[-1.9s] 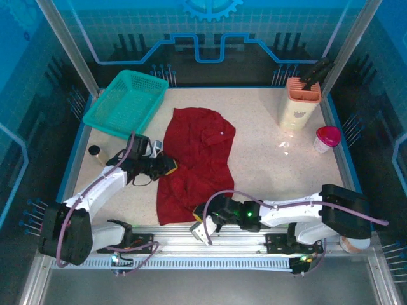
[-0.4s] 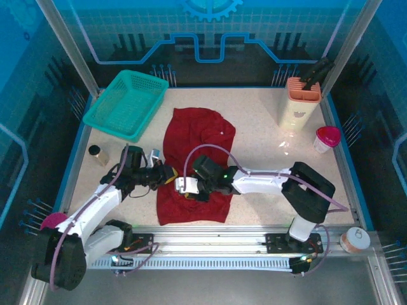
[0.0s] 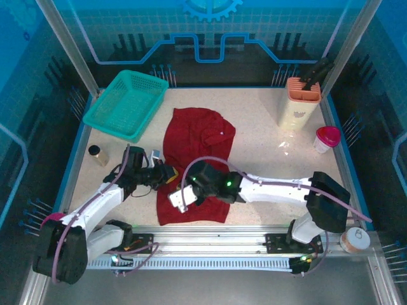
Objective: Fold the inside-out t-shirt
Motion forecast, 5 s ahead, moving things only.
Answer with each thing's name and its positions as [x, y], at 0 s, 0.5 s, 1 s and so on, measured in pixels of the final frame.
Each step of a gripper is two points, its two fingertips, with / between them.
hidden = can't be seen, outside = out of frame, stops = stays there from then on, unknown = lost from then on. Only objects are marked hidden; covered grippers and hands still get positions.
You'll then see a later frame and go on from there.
robot's left gripper: [177, 174]/[177, 174] [178, 175]/[178, 175] [170, 188]/[176, 181] [173, 207]/[174, 207] [171, 208]/[178, 203] [177, 201]/[177, 201] [179, 201]/[182, 199] [163, 201]/[169, 194] [167, 192]/[175, 185] [171, 179]/[174, 177] [167, 181]/[174, 177]
robot's right gripper: [180, 190]/[180, 190] [180, 220]/[175, 217] [190, 210]/[190, 198] [191, 201]/[191, 200] [203, 190]/[203, 190] [212, 179]/[212, 179] [208, 181]/[212, 175] [181, 199]/[180, 191] [186, 197]/[185, 196] [185, 212]/[184, 211] [190, 206]/[191, 195]

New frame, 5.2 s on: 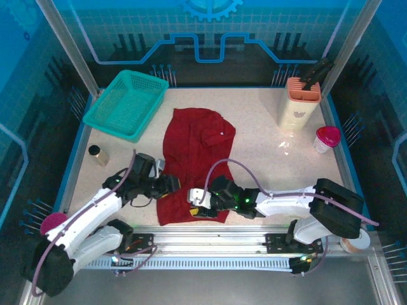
robot's left gripper: [172, 190]/[179, 187] [178, 196]/[178, 196] [169, 176]/[170, 176] [161, 197]/[169, 195] [161, 195]/[169, 192] [166, 188]/[166, 188] [165, 181]/[165, 181] [158, 186]/[158, 185] [154, 182]/[154, 182] [164, 195]/[172, 191] [174, 223]/[182, 221]
robot's right gripper: [192, 210]/[193, 200] [191, 216]/[191, 215] [192, 207]/[192, 207] [189, 223]/[185, 215] [181, 222]/[178, 214] [180, 212]/[180, 211] [179, 212]/[179, 211] [173, 234]/[172, 232] [185, 207]/[186, 198] [200, 205]/[203, 196] [208, 188]/[210, 185]

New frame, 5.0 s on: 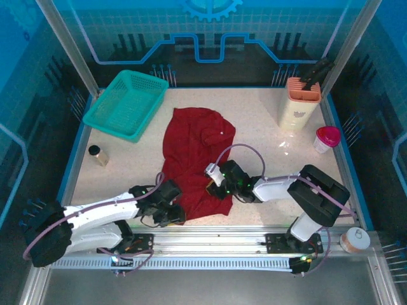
red t-shirt: [196, 165] [196, 165] [197, 165] [197, 165] [199, 162] [202, 158] [204, 154] [202, 151] [195, 134] [199, 142] [209, 156]
robot's left gripper: [174, 223]/[182, 221] [179, 215]/[179, 215] [167, 214]/[167, 214] [174, 213]/[183, 212] [226, 204]/[230, 217] [239, 194]/[239, 194] [239, 147]/[239, 147] [216, 138]/[217, 138] [174, 108]/[174, 108] [143, 79]/[144, 80] [150, 72]/[150, 72]
robot's right gripper: [208, 188]/[210, 185] [208, 186]/[210, 184] [213, 183]/[215, 181] [226, 164]/[237, 161] [254, 156]/[269, 163] [265, 160]/[280, 164] [233, 192]/[242, 184] [217, 200]/[224, 188] [214, 155]/[214, 154] [236, 121]/[237, 119] [237, 84]/[238, 82]

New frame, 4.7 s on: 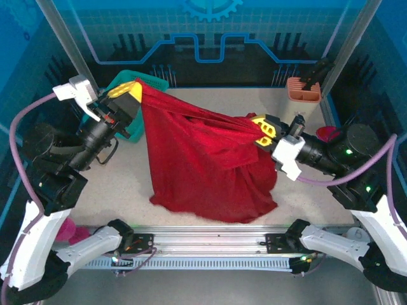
red t-shirt: [209, 162] [210, 152] [211, 143] [212, 135] [212, 137] [213, 140] [220, 152] [221, 152] [221, 157] stops
robot's left gripper: [138, 83]/[138, 83] [155, 68]/[156, 68] [150, 67]/[150, 67] [161, 181]/[171, 176] [181, 155]/[193, 152] [184, 183]/[194, 184] [194, 179]/[208, 182] [217, 154]/[229, 155] [201, 163]/[202, 163] [202, 160]/[214, 162] [214, 154]/[215, 154]
robot's right gripper: [246, 123]/[247, 120] [232, 74]/[233, 72] [238, 65]/[240, 63] [208, 207]/[204, 194] [213, 146]/[227, 137] [215, 164]/[219, 164] [248, 176]/[249, 176] [245, 173]/[245, 173] [250, 181]/[251, 181] [229, 166]/[236, 165] [231, 166]/[238, 165]

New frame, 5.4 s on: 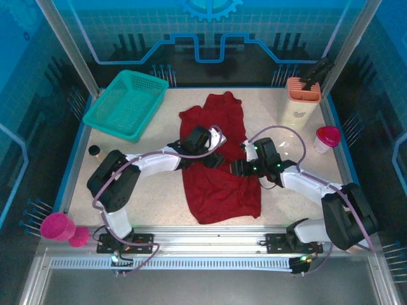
robot's left gripper: [212, 149]/[221, 158] [215, 143]/[215, 143] [217, 144]/[217, 144] [217, 145]/[217, 145] [210, 143]/[210, 143] [212, 148]/[213, 149] [189, 151]/[196, 154] [209, 168]/[215, 171] [206, 163]/[206, 163] [204, 164]/[205, 165] [199, 162]/[206, 167]
robot's right gripper: [232, 167]/[238, 166] [221, 169]/[227, 165] [217, 157]/[224, 154] [212, 150]/[220, 148] [216, 148]/[216, 148] [219, 163]/[219, 163] [221, 160]/[222, 160] [222, 163]/[224, 163] [223, 166]/[223, 166] [220, 158]/[220, 158] [223, 154]/[226, 153]

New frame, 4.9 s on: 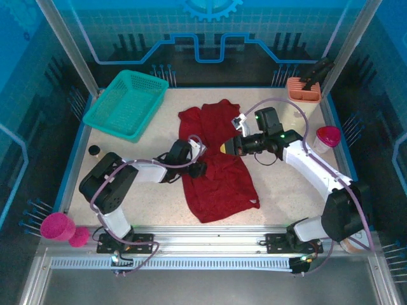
robot's left gripper: [200, 163]/[206, 167] [204, 174]/[210, 183] [212, 171]/[216, 175] [216, 154]/[217, 154] [211, 161]/[211, 161] [197, 160]/[197, 160] [192, 162]/[192, 162] [192, 169]/[192, 169] [183, 169]/[183, 169] [173, 176]/[175, 174] [168, 193]/[176, 184]
robot's right gripper: [222, 150]/[222, 150] [229, 174]/[236, 173] [230, 172]/[236, 171] [218, 184]/[223, 177] [211, 175]/[214, 166] [215, 165]/[215, 164] [204, 188]/[205, 179] [198, 177]/[199, 169] [188, 178]/[188, 178] [188, 192]/[189, 185] [198, 182]/[200, 175]

